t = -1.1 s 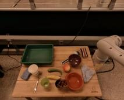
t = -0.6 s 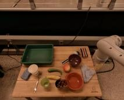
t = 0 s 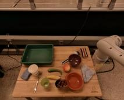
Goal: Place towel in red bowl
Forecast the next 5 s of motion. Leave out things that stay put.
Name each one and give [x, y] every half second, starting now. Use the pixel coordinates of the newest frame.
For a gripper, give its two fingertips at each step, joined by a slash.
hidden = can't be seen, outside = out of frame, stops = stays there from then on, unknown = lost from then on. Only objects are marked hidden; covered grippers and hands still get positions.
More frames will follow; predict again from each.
robot's right gripper: [95, 71]/[92, 60] [95, 71]/[92, 60] [95, 71]/[92, 60] [94, 69]/[91, 58] [91, 70]/[88, 60] [91, 75]/[87, 65] [89, 77]/[85, 67] [88, 77]/[85, 68] [88, 78]/[84, 68] [87, 75]/[85, 71] [86, 73]/[86, 73]

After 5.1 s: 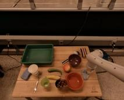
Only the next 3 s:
grey-blue towel: [86, 74] [85, 71] [83, 70] [78, 75] [77, 78] [77, 79] [76, 79]
robot's right gripper: [86, 73]/[86, 73] [87, 69]/[87, 68] [84, 68]/[84, 67] [79, 74]/[79, 73] [79, 80]/[75, 73] [81, 84]/[73, 71] [82, 84]/[73, 71]

